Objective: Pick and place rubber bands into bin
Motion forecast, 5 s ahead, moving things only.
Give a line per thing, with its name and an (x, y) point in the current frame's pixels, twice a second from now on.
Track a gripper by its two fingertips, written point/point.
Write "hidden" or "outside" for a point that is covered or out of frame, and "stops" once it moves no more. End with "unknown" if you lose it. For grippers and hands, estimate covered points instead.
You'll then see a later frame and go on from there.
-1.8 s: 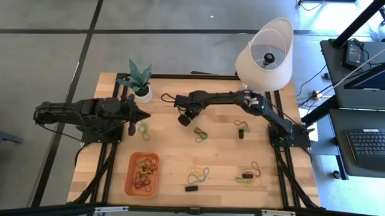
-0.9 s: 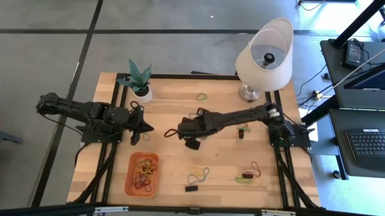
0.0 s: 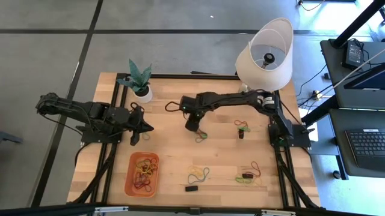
blue rubber band: hidden hidden hidden hidden (152, 146) (144, 158) (148, 165) (150, 168) stops
robot's right gripper: (193, 120)/(194, 116) (197, 123)/(198, 122) (193, 124)/(193, 123) (178, 136)/(178, 136) (151, 151)/(151, 151) (150, 166)/(150, 166) (149, 167)/(150, 164) (162, 158)/(162, 157) (175, 148)/(175, 148) (218, 138)/(218, 137) (228, 135)/(228, 135)

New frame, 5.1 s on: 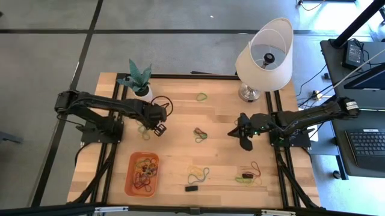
robot's left gripper: (156, 125)/(156, 125) (154, 128)/(156, 132) (145, 126)/(148, 127) (148, 125)/(151, 126) (147, 127)/(149, 128) (147, 126)/(148, 126) (145, 121)/(145, 121) (146, 137)/(146, 137) (146, 163)/(146, 163) (148, 179)/(148, 179) (145, 182)/(147, 182)

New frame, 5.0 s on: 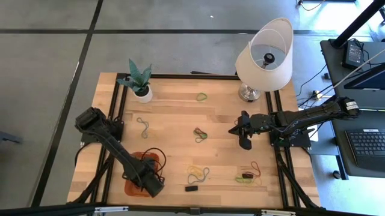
robot's left gripper: (145, 182)/(147, 182) (144, 175)/(149, 177) (147, 160)/(148, 161) (148, 147)/(148, 147) (144, 140)/(144, 140) (146, 140)/(146, 140) (149, 140)/(149, 140) (152, 139)/(152, 139) (152, 139)/(152, 139) (155, 136)/(155, 136) (157, 133)/(157, 134)
robot's right gripper: (229, 133)/(229, 132) (229, 133)/(229, 132) (226, 132)/(226, 132) (215, 140)/(215, 140) (209, 153)/(209, 153) (241, 170)/(242, 169) (250, 179)/(253, 175) (250, 179)/(254, 174) (248, 179)/(249, 179) (251, 174)/(251, 173) (241, 177)/(241, 177)

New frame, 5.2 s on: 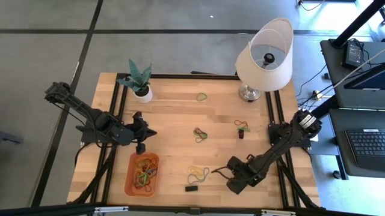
robot's left gripper: (157, 133)/(157, 133) (157, 133)/(157, 133) (157, 133)/(157, 133) (157, 133)/(157, 133) (157, 133)/(157, 134) (159, 134)/(159, 134) (173, 135)/(173, 142) (182, 143)/(180, 155) (182, 142)/(181, 150) (182, 146)/(182, 146) (178, 146)/(178, 146)
robot's right gripper: (239, 174)/(239, 174) (234, 169)/(237, 165) (232, 166)/(234, 163) (233, 167)/(234, 165) (238, 169)/(239, 167) (230, 165)/(230, 164) (202, 155)/(202, 155) (183, 147)/(183, 147) (183, 145)/(183, 144) (184, 146)/(184, 143) (198, 153)/(200, 147)

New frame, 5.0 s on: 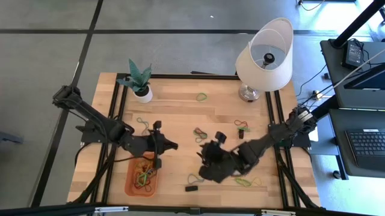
small dark red block: (176, 146) hidden hidden hidden hidden (146, 159) stops
robot's left gripper: (178, 146)/(178, 146) (161, 165)/(161, 165) (146, 162)/(147, 163) (145, 159)/(150, 162) (163, 149)/(163, 150) (149, 126)/(149, 126) (157, 112)/(158, 113) (174, 105)/(175, 105) (203, 94)/(203, 94) (206, 95)/(208, 99) (201, 95)/(203, 98)
robot's right gripper: (198, 153)/(200, 147) (226, 165)/(228, 161) (231, 163)/(232, 162) (231, 164)/(231, 163) (231, 164)/(231, 163) (228, 156)/(229, 155) (225, 138)/(227, 137) (235, 138)/(236, 138) (245, 133)/(245, 133) stops

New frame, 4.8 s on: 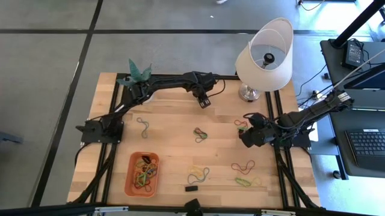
robot's left gripper: (201, 95)/(204, 99) (198, 97)/(200, 100) (205, 94)/(205, 98) (200, 97)/(204, 100) (205, 98)/(208, 100) (203, 99)/(206, 101) (202, 103)/(202, 103) (204, 101)/(204, 101) (175, 122)/(175, 122) (148, 160)/(148, 160) (142, 164)/(142, 164)
robot's right gripper: (247, 132)/(247, 132) (247, 135)/(247, 135) (246, 135)/(246, 135) (245, 134)/(245, 134) (245, 134)/(245, 134) (245, 136)/(245, 136) (244, 136)/(244, 136) (244, 136)/(244, 136) (242, 136)/(242, 136) stops

